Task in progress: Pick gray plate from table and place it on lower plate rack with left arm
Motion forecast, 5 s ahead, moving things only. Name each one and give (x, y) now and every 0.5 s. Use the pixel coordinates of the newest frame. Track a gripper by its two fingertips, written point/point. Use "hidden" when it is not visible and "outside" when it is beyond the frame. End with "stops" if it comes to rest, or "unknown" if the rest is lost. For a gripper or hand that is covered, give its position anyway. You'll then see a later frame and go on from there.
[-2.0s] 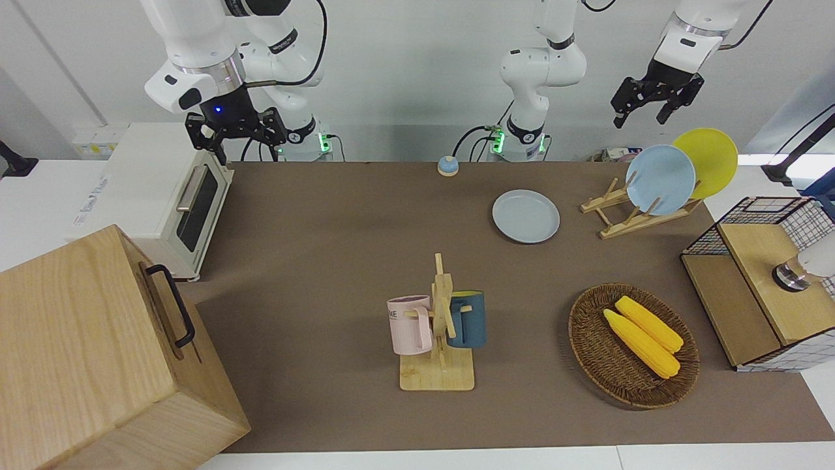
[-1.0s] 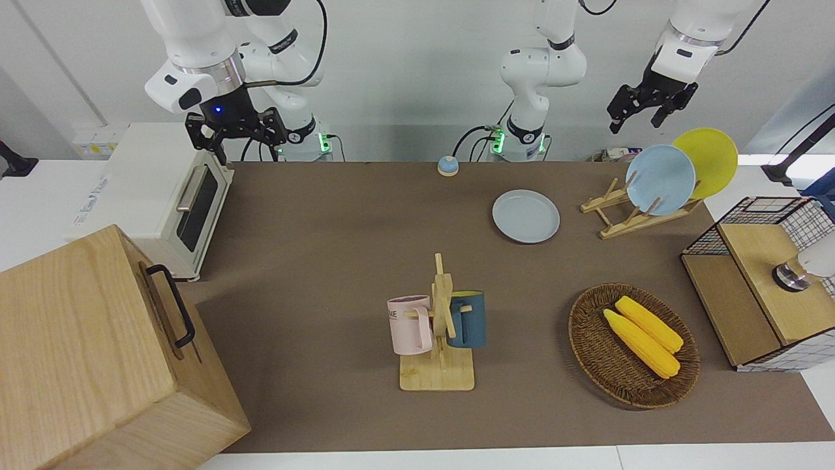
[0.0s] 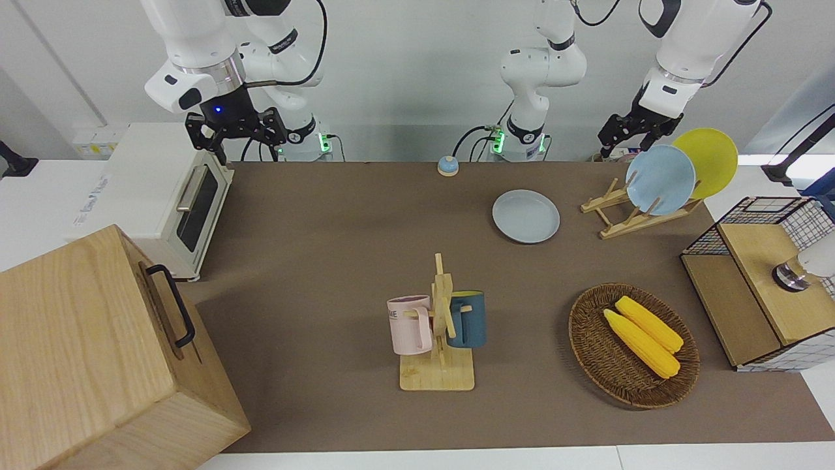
gray plate: (526, 215) (526, 215) (526, 215) (526, 215) (526, 215) (526, 215) (526, 215) (526, 215) (526, 217) (534, 220) (543, 225)
right gripper: (604, 157)/(643, 150) (592, 174)/(630, 167) (573, 201)/(606, 196) (558, 213)/(585, 208) (549, 212)/(571, 208) (545, 212)/(564, 209) (541, 215)/(557, 212) (540, 217)/(555, 213) (547, 214)/(552, 214) (558, 214)/(562, 214) (570, 213)/(574, 213)

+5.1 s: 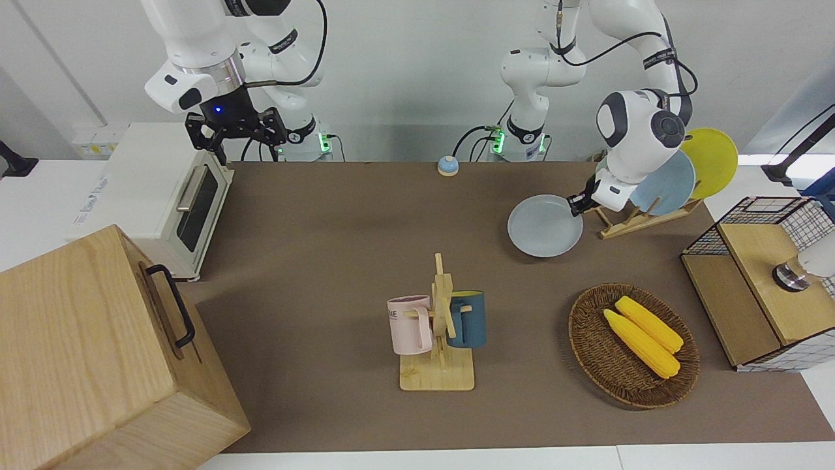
gray plate: (545, 226) (568, 210) (590, 195) (611, 189) (626, 186) (631, 188) (630, 189) (628, 188) (629, 190) (628, 193) (622, 198)
right gripper: (573, 213)/(577, 213) (590, 195)/(594, 195) (607, 176)/(611, 176) (620, 170)/(624, 170) (629, 167)/(633, 167) (632, 169)/(636, 169) (633, 170)/(637, 170) (633, 169)/(637, 169) (633, 171)/(637, 171) (632, 173)/(635, 173) (625, 178)/(629, 178)

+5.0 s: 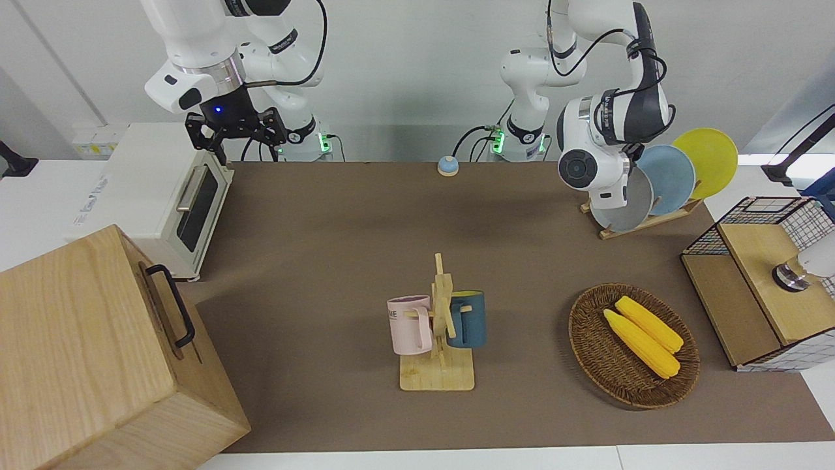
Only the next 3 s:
right gripper: (625, 178)/(629, 178) (622, 178)/(631, 177) (609, 185)/(632, 180) (594, 191)/(632, 182) (601, 177)/(641, 171) (607, 163)/(651, 160) (611, 154)/(656, 154)

